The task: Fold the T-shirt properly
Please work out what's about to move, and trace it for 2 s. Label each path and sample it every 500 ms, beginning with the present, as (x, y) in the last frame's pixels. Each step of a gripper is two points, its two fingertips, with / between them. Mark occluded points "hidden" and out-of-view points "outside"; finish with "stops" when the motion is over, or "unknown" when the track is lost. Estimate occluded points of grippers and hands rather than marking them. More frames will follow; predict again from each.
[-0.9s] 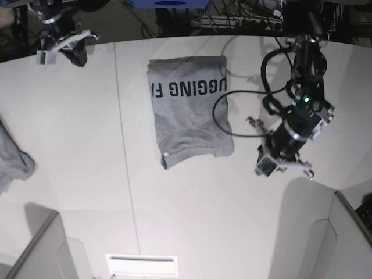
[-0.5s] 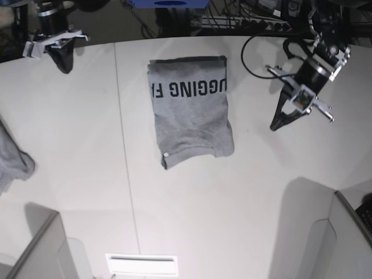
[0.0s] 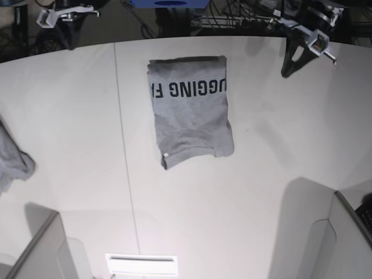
robot's left gripper: (288, 70)/(288, 70) (296, 36)/(296, 36) (276, 5)/(276, 5) outside (236, 1)/(236, 1)
robot's right gripper: (69, 45)/(69, 45) (58, 24)/(58, 23) outside (126, 2)/(126, 2) (119, 5)/(119, 5)

